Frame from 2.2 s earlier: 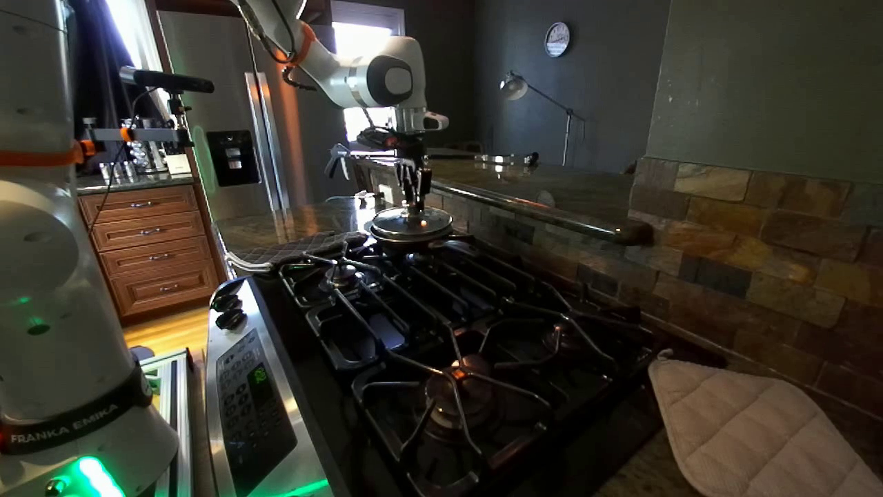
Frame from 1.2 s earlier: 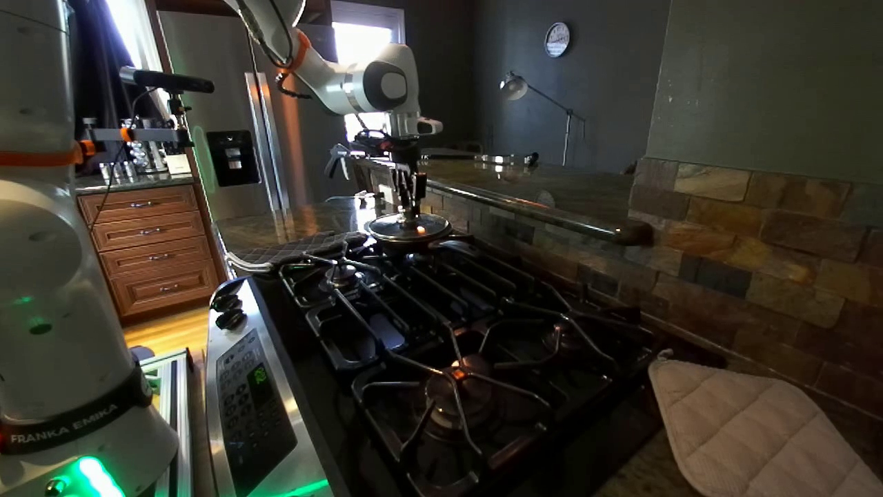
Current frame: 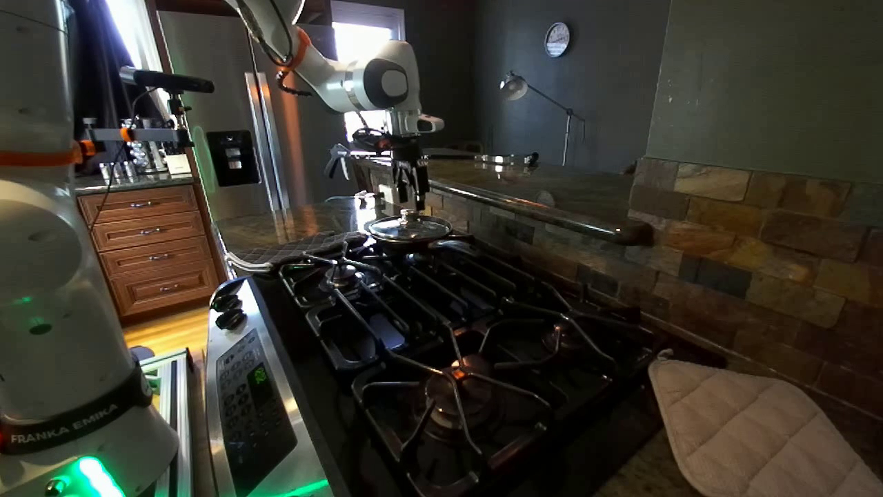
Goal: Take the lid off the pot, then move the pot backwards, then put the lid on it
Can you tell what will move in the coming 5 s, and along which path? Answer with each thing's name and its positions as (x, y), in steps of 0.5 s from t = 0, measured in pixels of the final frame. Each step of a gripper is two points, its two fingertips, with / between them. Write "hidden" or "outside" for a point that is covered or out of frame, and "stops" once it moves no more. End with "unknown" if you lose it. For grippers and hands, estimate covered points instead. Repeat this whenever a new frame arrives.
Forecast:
gripper: (421, 209)/(406, 202) (421, 209)/(406, 202) (419, 215)/(406, 209) (416, 218)/(408, 215) (416, 218)/(408, 214) (417, 215)/(409, 211) (419, 214)/(410, 210) (419, 215)/(410, 211) (423, 202)/(406, 194) (418, 185)/(402, 177) (407, 166)/(392, 159)

